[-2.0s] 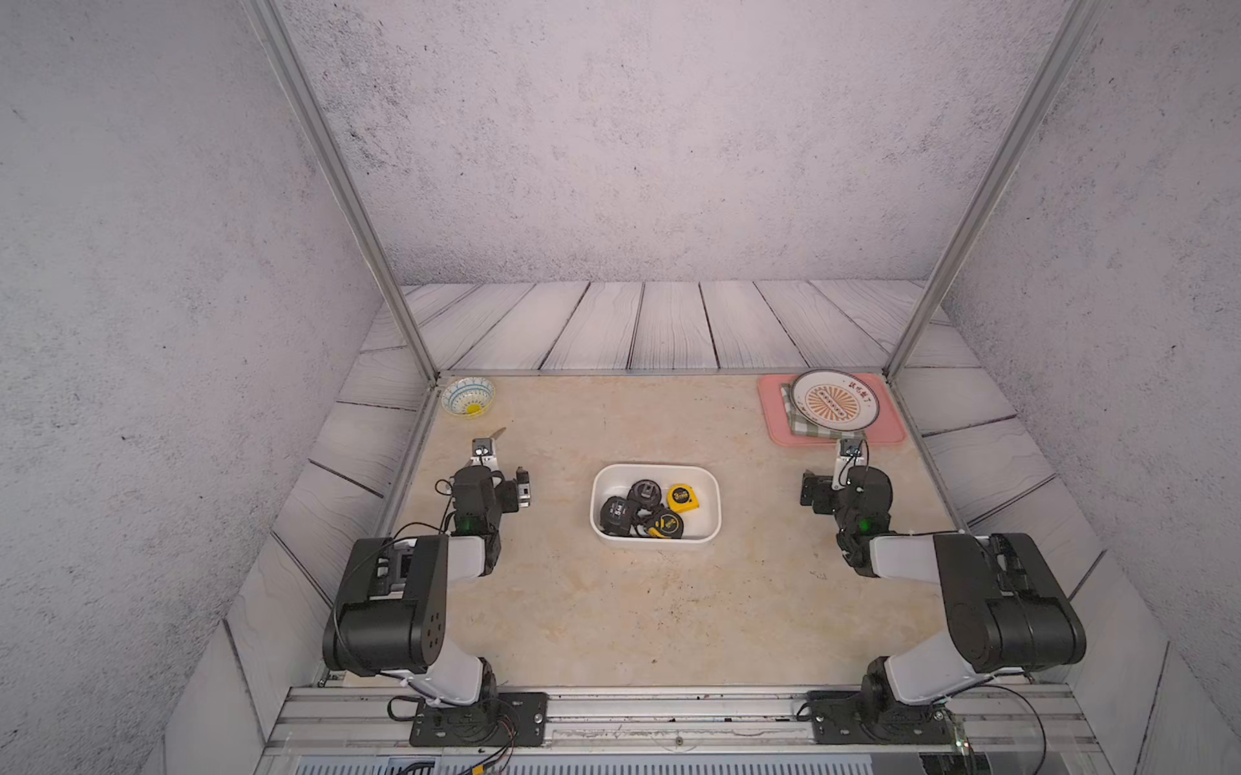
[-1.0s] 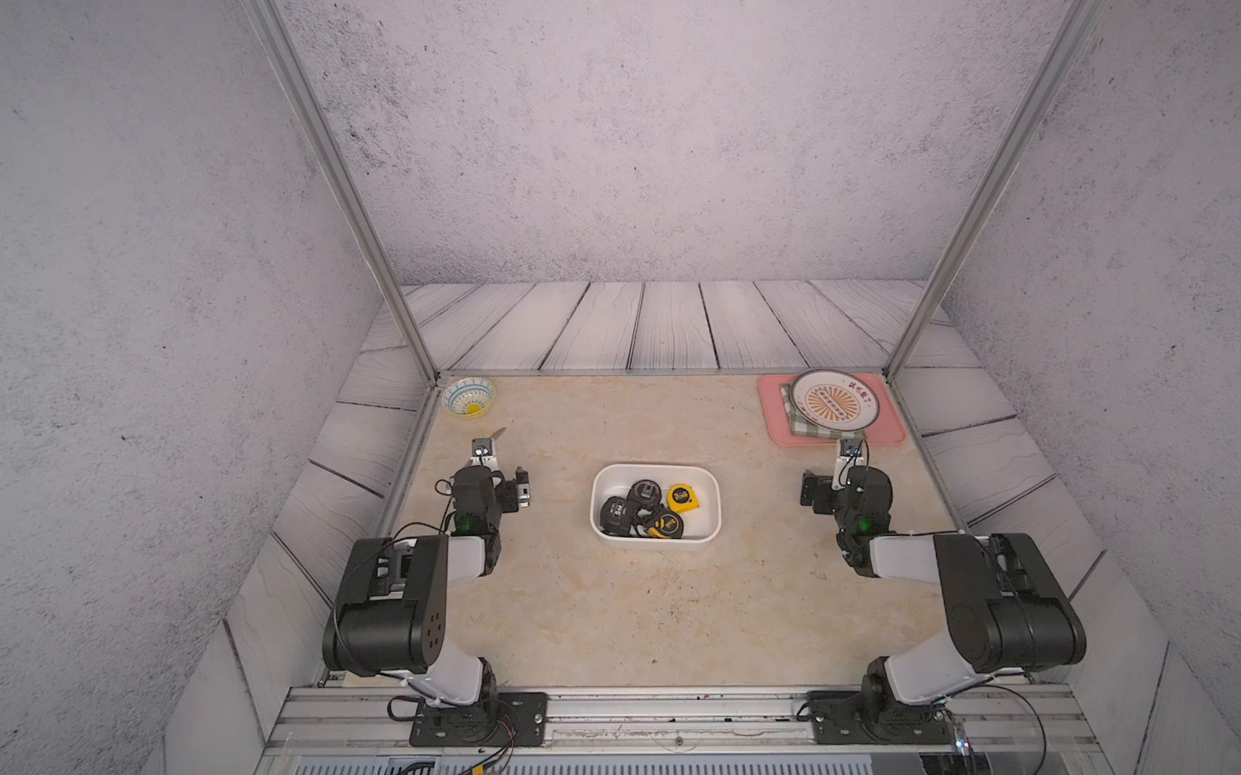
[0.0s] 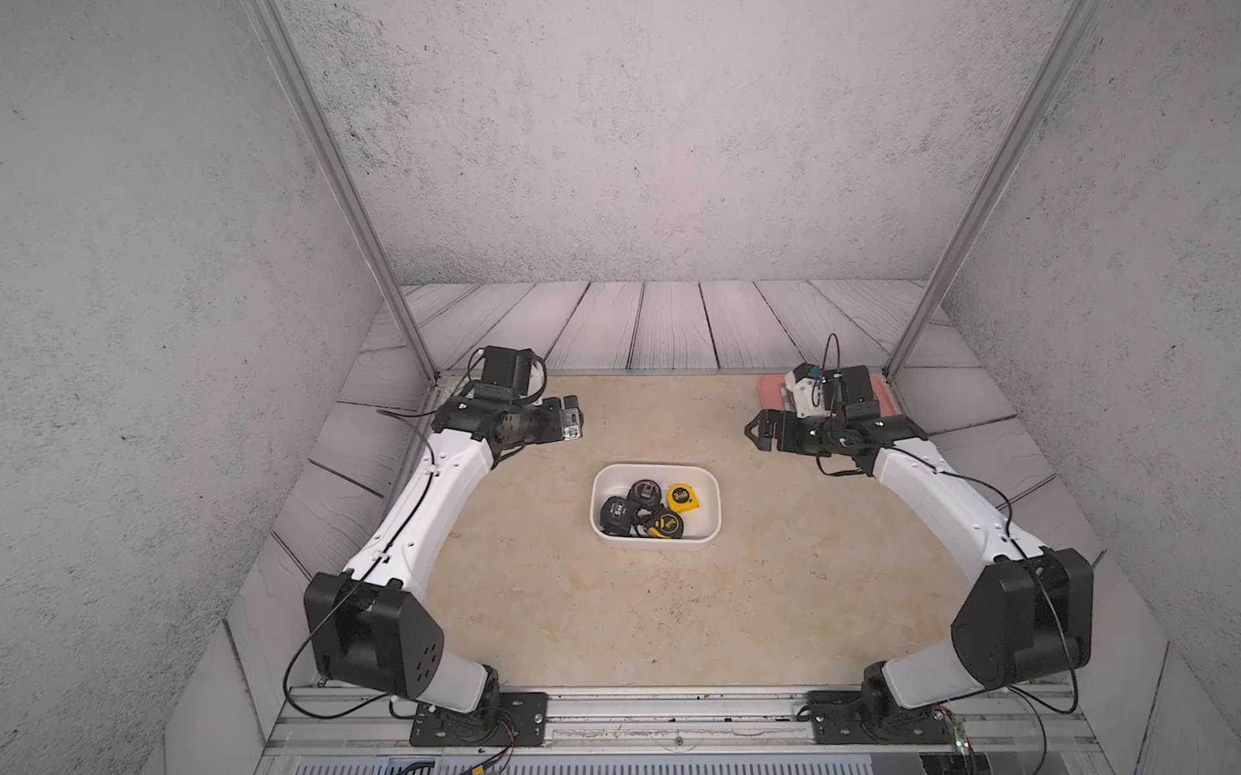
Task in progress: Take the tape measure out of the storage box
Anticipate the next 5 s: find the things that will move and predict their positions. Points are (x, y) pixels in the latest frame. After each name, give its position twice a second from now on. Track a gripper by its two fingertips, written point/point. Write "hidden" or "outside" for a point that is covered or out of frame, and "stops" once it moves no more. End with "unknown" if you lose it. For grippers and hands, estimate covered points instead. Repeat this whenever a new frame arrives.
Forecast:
black tape measure with yellow label: (644, 494) (644, 494) (644, 494) (644, 494) (644, 494) (644, 494) (643, 482) (645, 451) (659, 420) (683, 402) (690, 403)
robot's left gripper: (531, 428)/(580, 419) (590, 454)/(639, 449) (610, 477)/(657, 483) (619, 479)/(664, 490) (621, 487)/(662, 498) (625, 492)/(659, 501) (627, 492)/(657, 500) (625, 443)/(659, 449) (654, 426)/(685, 414) (679, 415)/(701, 391) (685, 421)/(701, 390)
robot's right gripper: (746, 431)/(787, 436) (740, 443)/(788, 443) (764, 450)/(817, 450) (759, 453)/(808, 454) (751, 459)/(798, 461) (751, 459)/(798, 461) (752, 459)/(798, 461) (746, 457)/(786, 459) (738, 454)/(770, 458) (734, 429)/(761, 437) (726, 422)/(752, 425)

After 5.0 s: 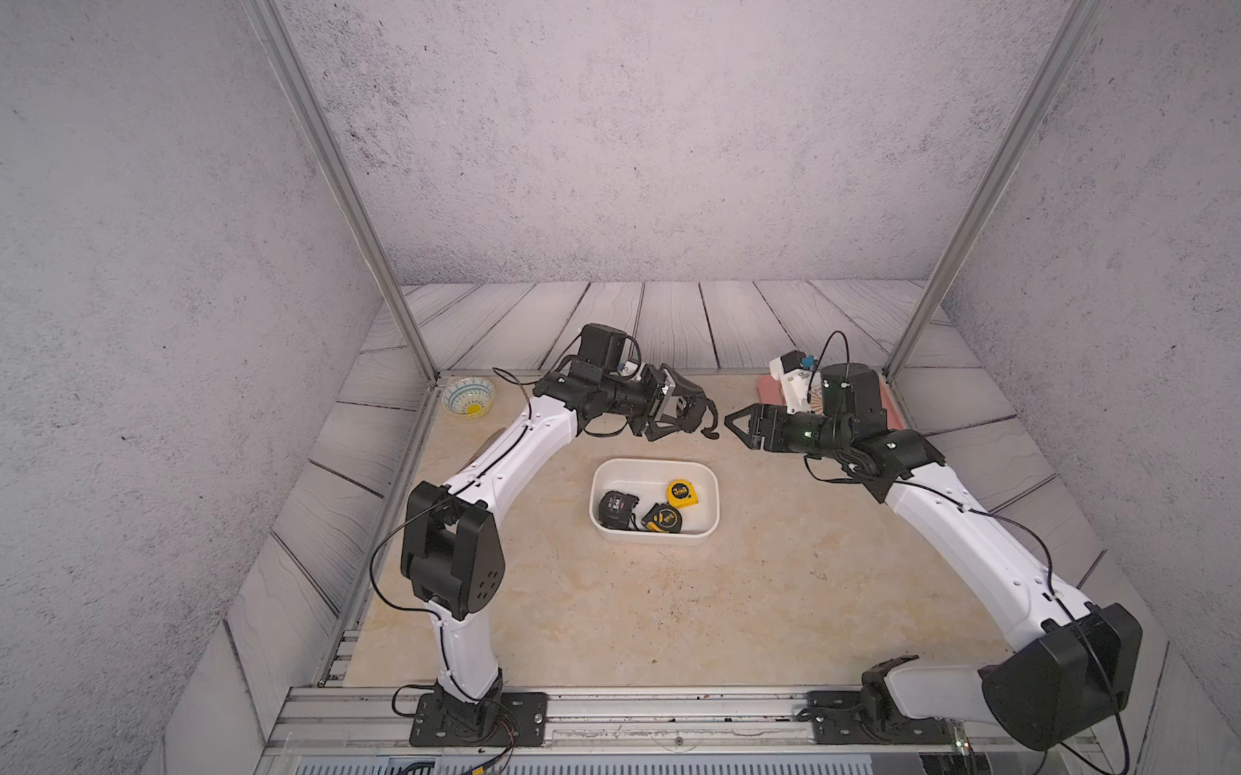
black tape measure with yellow label: (690, 403) (694, 401) (698, 401) (702, 403) (704, 399) (708, 399) (741, 419) (769, 472) (779, 479) (796, 488) (797, 497)
robot's left gripper: (685, 422)/(701, 391) (691, 419)/(702, 385) (695, 420)/(706, 386) (699, 420)/(709, 385) (701, 412)/(710, 376) (703, 415)/(712, 370) (665, 423)/(679, 380) (603, 438)/(628, 401) (591, 447)/(620, 413) stops
robot's right gripper: (725, 421)/(750, 423) (704, 421)/(729, 419) (689, 417)/(716, 414) (686, 409)/(711, 405) (688, 401)/(705, 399) (694, 401)/(710, 399) (732, 426)/(751, 421) (784, 480)/(801, 470) (802, 480)/(817, 471) (806, 498)/(822, 490) (802, 506)/(818, 499)

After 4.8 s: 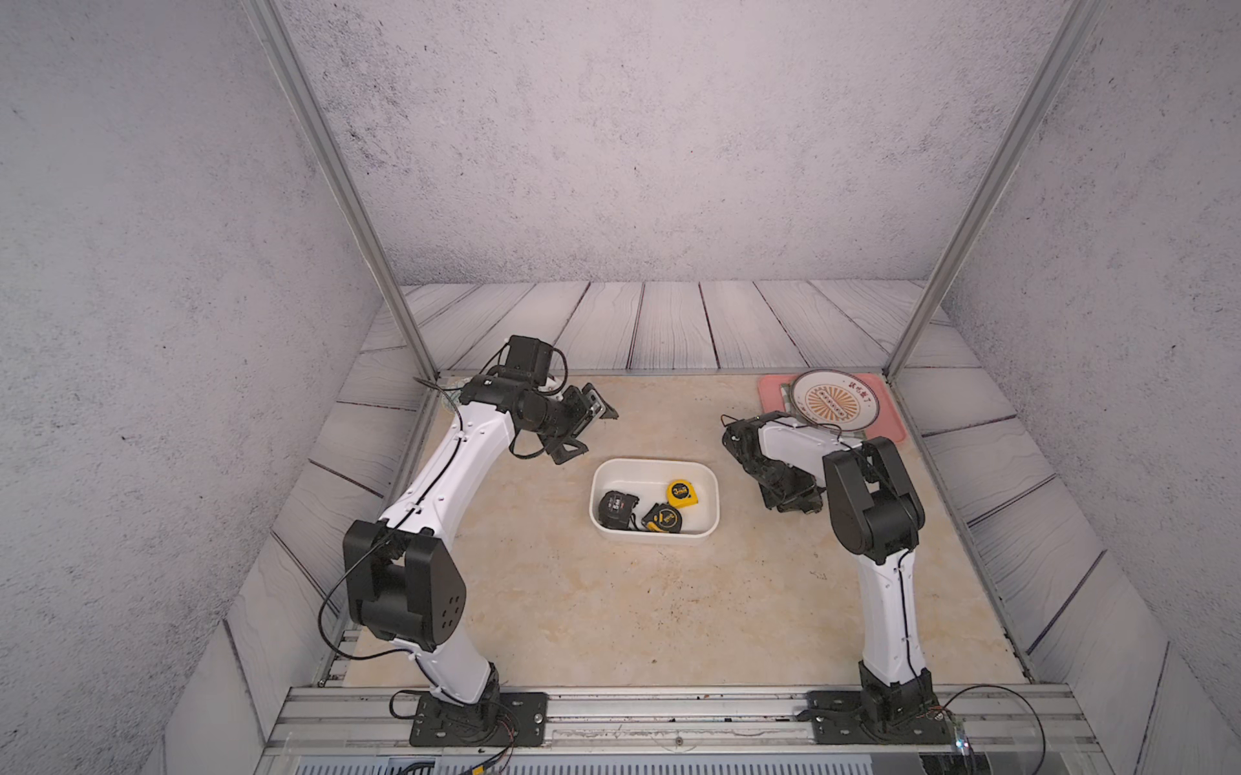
yellow tape measure: (683, 494) (683, 494) (683, 494) (683, 494) (683, 494) (683, 494) (683, 494) (680, 493) (673, 490) (670, 470) (677, 420)
robot's left gripper: (586, 448)/(616, 415) (586, 448)/(616, 415) (586, 448)/(616, 415) (604, 445)/(643, 427) (647, 474)/(690, 477) (657, 483)/(698, 494) (661, 483)/(701, 494) (660, 489)/(699, 500) (660, 491)/(690, 501) (654, 470)/(685, 480) (650, 409)/(683, 397)
robot's right gripper: (803, 506)/(819, 498) (796, 512)/(822, 500) (784, 506)/(816, 494) (764, 455)/(801, 451) (759, 428)/(796, 428) (764, 430)/(802, 430) (769, 433)/(807, 434) (769, 435)/(807, 435) (769, 436)/(807, 436) (767, 448)/(803, 448) (762, 453)/(794, 454)

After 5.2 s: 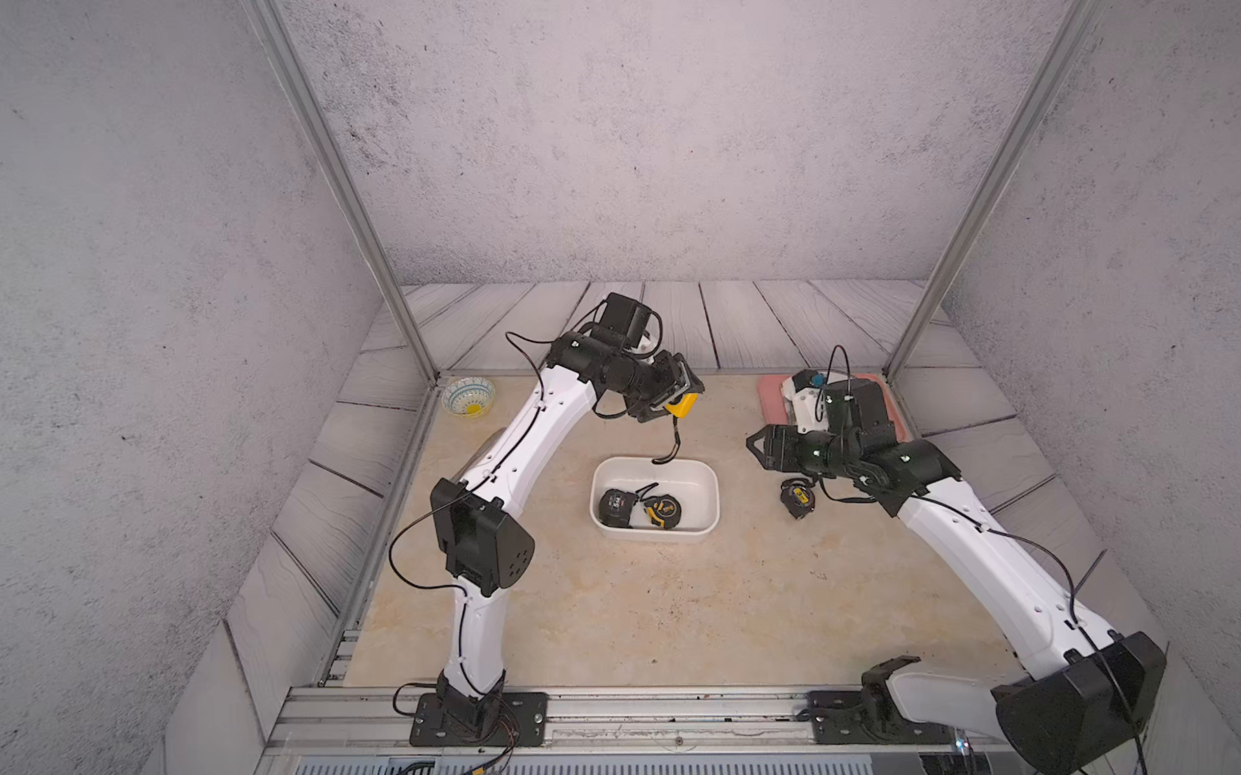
yellow tape measure: (681, 401) (698, 409) (703, 399) (706, 403) (711, 403) (739, 405) (765, 476) (755, 512) (753, 527) stops
robot's left gripper: (673, 409)/(702, 388) (695, 419)/(716, 389) (702, 414)/(720, 382) (706, 415)/(723, 383) (705, 418)/(721, 385) (689, 430)/(709, 388) (641, 442)/(678, 421) (621, 476)/(662, 478) (623, 483)/(664, 491) (625, 485)/(667, 495) (635, 491)/(679, 507)
robot's right gripper: (748, 442)/(775, 444) (726, 410)/(748, 414) (714, 406)/(734, 411) (700, 402)/(717, 406) (698, 404)/(706, 406) (724, 407)/(733, 410) (761, 478)/(769, 484) (748, 510)/(754, 518) (747, 524)/(753, 532) (747, 525)/(765, 545) (762, 508)/(789, 533)

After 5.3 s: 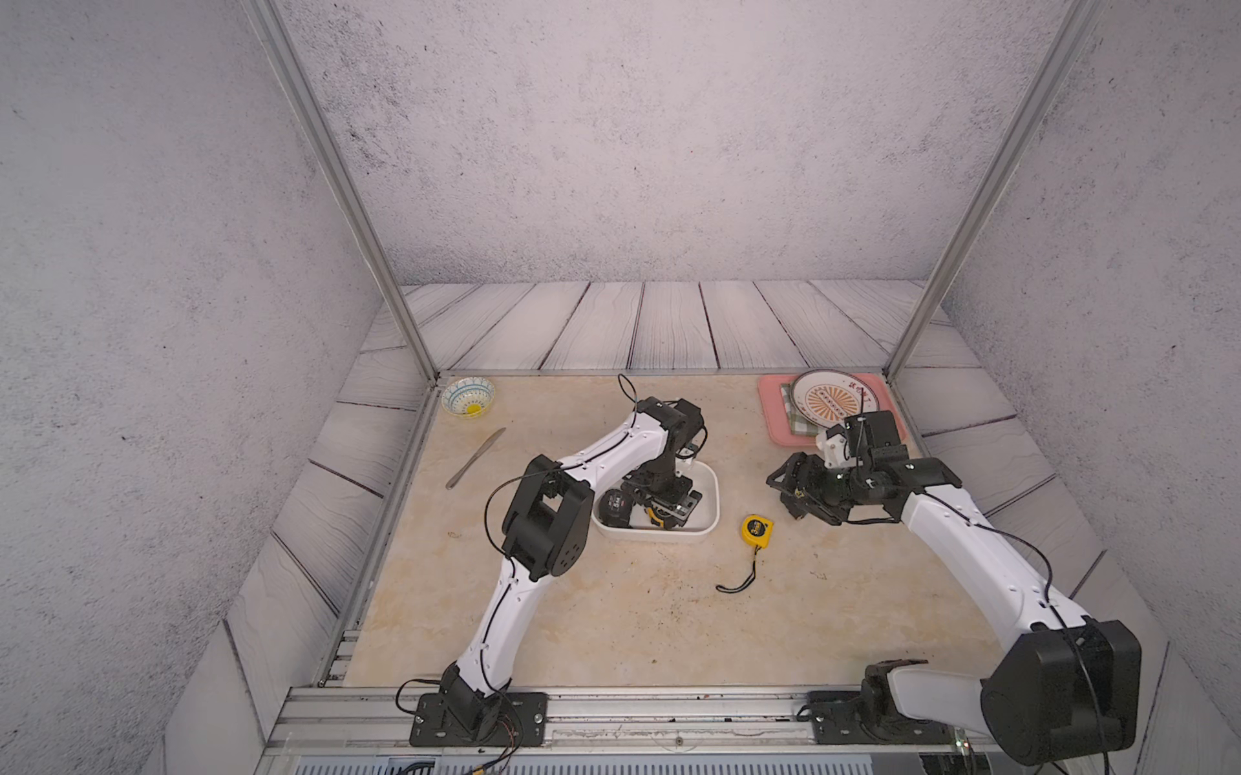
black and yellow tape measure: (661, 512) (663, 513) (666, 513) (667, 513) (668, 513) (666, 512) (659, 504) (661, 463) (676, 455) (691, 448) (696, 442)
robot's left gripper: (643, 503)/(683, 524) (644, 485)/(680, 511) (649, 492)/(682, 520) (654, 490)/(686, 519) (656, 490)/(688, 521) (653, 501)/(681, 531) (652, 498)/(672, 519) (657, 438)/(684, 454) (665, 459)/(694, 444) (690, 454)/(703, 424) (692, 457)/(702, 426)
robot's right gripper: (769, 481)/(797, 503) (768, 481)/(796, 502) (767, 479)/(796, 500) (765, 479)/(794, 500) (765, 473)/(793, 494) (767, 473)/(795, 494) (767, 471)/(794, 492) (763, 473)/(788, 490) (741, 467)/(766, 477) (718, 458)/(740, 463) (699, 438)/(719, 444)

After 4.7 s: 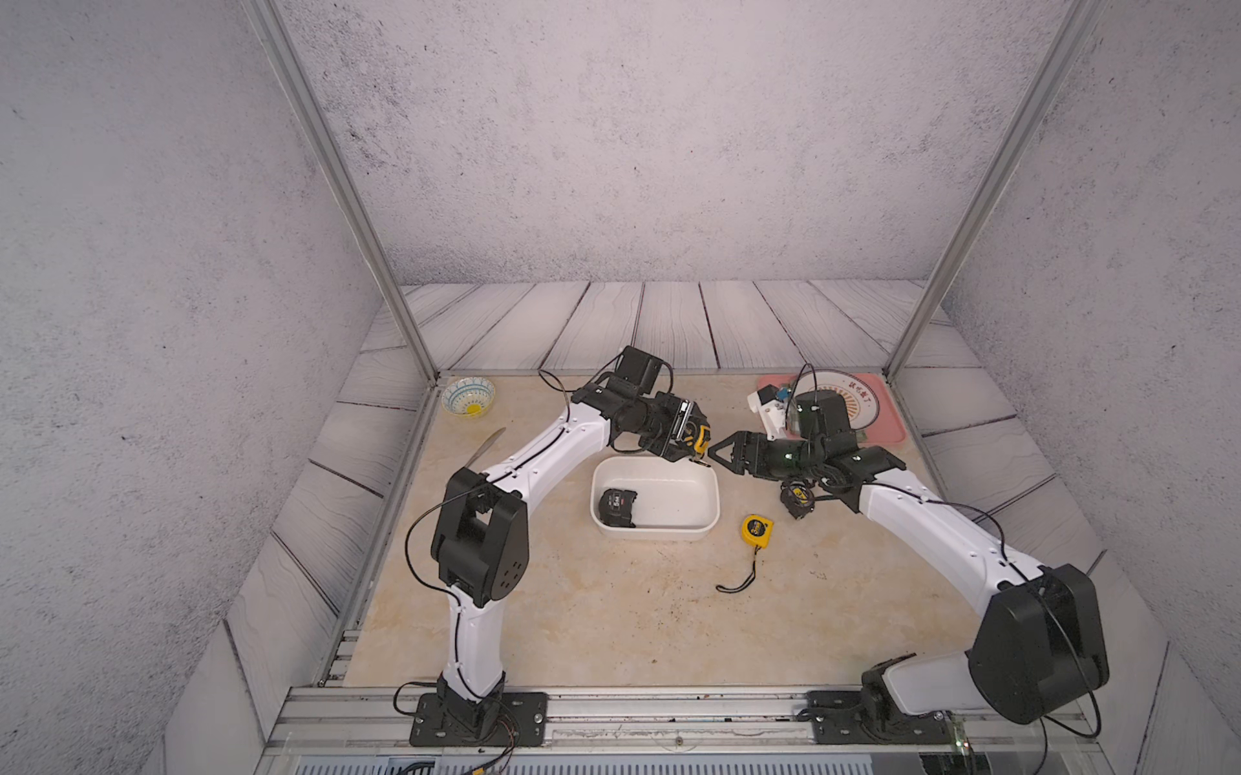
black and yellow tape measure: (696, 438) (700, 438) (706, 432) (708, 432) (758, 452) (783, 498) (768, 469) (752, 465) (740, 474) stops
robot's left gripper: (692, 450)/(704, 419) (698, 453)/(706, 421) (702, 449)/(709, 417) (707, 449)/(717, 406) (695, 440)/(716, 394) (637, 437)/(683, 423) (613, 452)/(659, 461) (610, 465)/(654, 480) (604, 471)/(649, 488) stops
robot's right gripper: (709, 452)/(731, 458) (691, 434)/(712, 440) (698, 441)/(703, 442) (699, 437)/(708, 439) (751, 432)/(760, 437) (779, 498)/(788, 507) (765, 467)/(772, 477) (746, 464)/(754, 473) (733, 473)/(741, 481) (734, 477)/(742, 485) (733, 477)/(750, 491)

